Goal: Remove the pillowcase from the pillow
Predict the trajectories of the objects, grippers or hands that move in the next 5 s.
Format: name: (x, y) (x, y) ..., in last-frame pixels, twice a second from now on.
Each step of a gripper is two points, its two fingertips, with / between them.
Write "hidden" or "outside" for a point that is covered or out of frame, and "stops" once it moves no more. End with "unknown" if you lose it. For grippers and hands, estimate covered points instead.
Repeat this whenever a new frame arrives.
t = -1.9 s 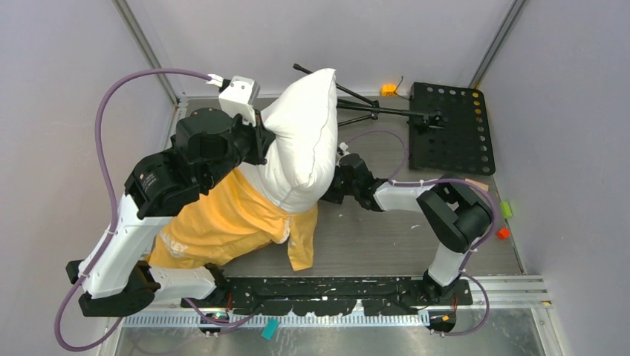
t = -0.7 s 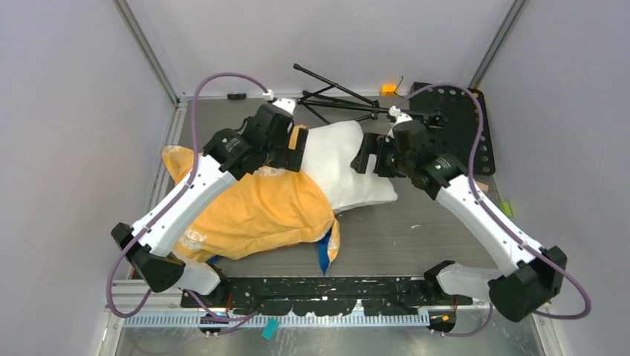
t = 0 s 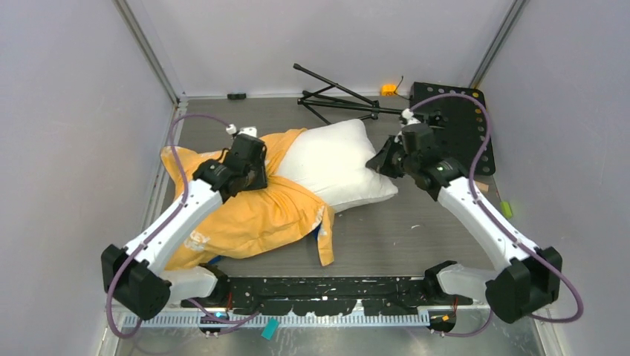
white pillow: (299, 186) (320, 183) (321, 184) (321, 184) (323, 181) (321, 178) (304, 180) (306, 179) (314, 173) (330, 168) (339, 169)
orange pillowcase: (247, 204) (262, 203) (265, 200) (266, 199) (261, 192) (252, 180) (243, 171) (244, 172) (247, 179) (257, 177) (265, 177)
robot's left gripper: (254, 182)/(263, 181) (243, 183)/(252, 179) (260, 197)/(286, 191) (268, 236)/(297, 228) (266, 205)/(267, 204) (212, 182)/(212, 181) (228, 153)/(228, 152) (228, 149)/(229, 149) (212, 150)/(213, 149) (223, 149)/(223, 148) (220, 145)/(251, 140)
robot's right gripper: (370, 165)/(371, 165) (402, 165)/(403, 166) (400, 164)/(400, 164) (399, 163)/(400, 163) (406, 166)/(406, 166) (412, 161)/(413, 161) (357, 147)/(383, 144) (301, 205)/(321, 184) (334, 177)/(335, 176) (373, 153)/(374, 153) (373, 161)/(374, 161)

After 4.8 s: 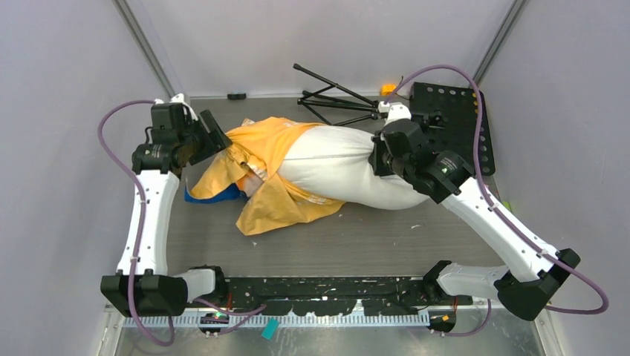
white pillow: (338, 167) (341, 172) (346, 177) (354, 174) (341, 189) (338, 197) (338, 196) (347, 184) (362, 175) (365, 174) (356, 171)
orange pillowcase: (264, 175) (267, 181) (270, 187) (267, 195) (253, 200) (249, 197) (251, 196) (262, 199) (283, 199) (284, 198) (271, 193)
robot's left gripper: (212, 151)/(230, 141) (245, 141)/(281, 149) (269, 141)/(300, 149) (236, 164)/(256, 161) (249, 166)/(253, 165) (251, 166)/(252, 166) (252, 173)/(253, 173) (255, 177)/(256, 176) (260, 172)/(261, 172) (256, 164)/(261, 161) (261, 157)/(291, 155)
robot's right gripper: (373, 159)/(374, 159) (370, 163)/(371, 163) (370, 174)/(371, 174) (383, 172)/(385, 172) (363, 177)/(388, 172) (301, 206)/(322, 185) (305, 209)/(324, 190) (329, 187)/(330, 186) (363, 172)/(364, 172) (365, 172)/(366, 172) (328, 171)/(329, 171)

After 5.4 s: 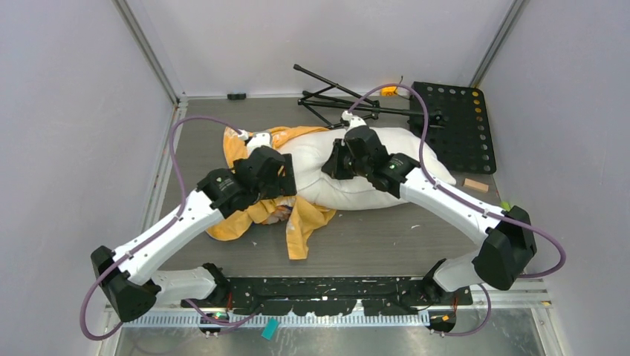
white pillow: (354, 170) (351, 171) (352, 171) (362, 177) (362, 188) (365, 184) (370, 178) (368, 171) (343, 141) (327, 160) (324, 168)
orange pillowcase: (269, 191) (270, 180) (272, 180) (267, 194) (260, 195) (257, 194) (256, 198) (231, 178) (204, 161) (192, 158) (182, 163)
robot's left gripper: (261, 187)/(293, 183) (233, 194)/(247, 185) (237, 188)/(245, 182) (226, 190)/(233, 184) (227, 192)/(232, 187) (229, 193)/(252, 176) (244, 203)/(253, 194) (208, 164)/(208, 164) (181, 137)/(193, 109) (181, 170)/(199, 144) (213, 196)/(238, 180)
robot's right gripper: (325, 169)/(325, 169) (340, 169)/(340, 169) (351, 167)/(351, 167) (395, 154)/(395, 155) (375, 163)/(376, 163) (391, 155)/(392, 155) (416, 149)/(417, 149) (410, 134)/(411, 134) (342, 117)/(363, 117) (379, 130)/(408, 132) (417, 163)/(444, 174)

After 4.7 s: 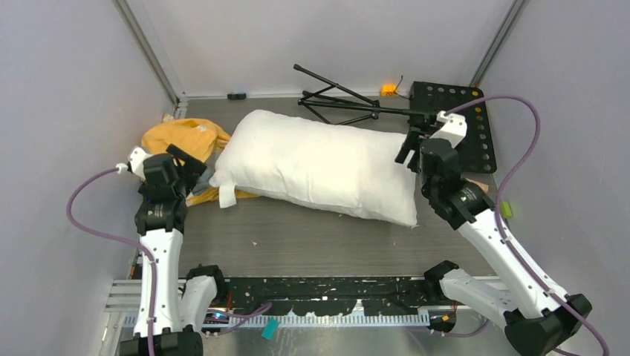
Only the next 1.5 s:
robot's left gripper: (181, 187)/(200, 161) (216, 190)/(243, 179) (217, 172)/(246, 168) (217, 167)/(244, 165)
robot's right gripper: (404, 144)/(432, 152) (415, 164)/(441, 176) (417, 160)/(443, 171) (421, 173)/(445, 182)

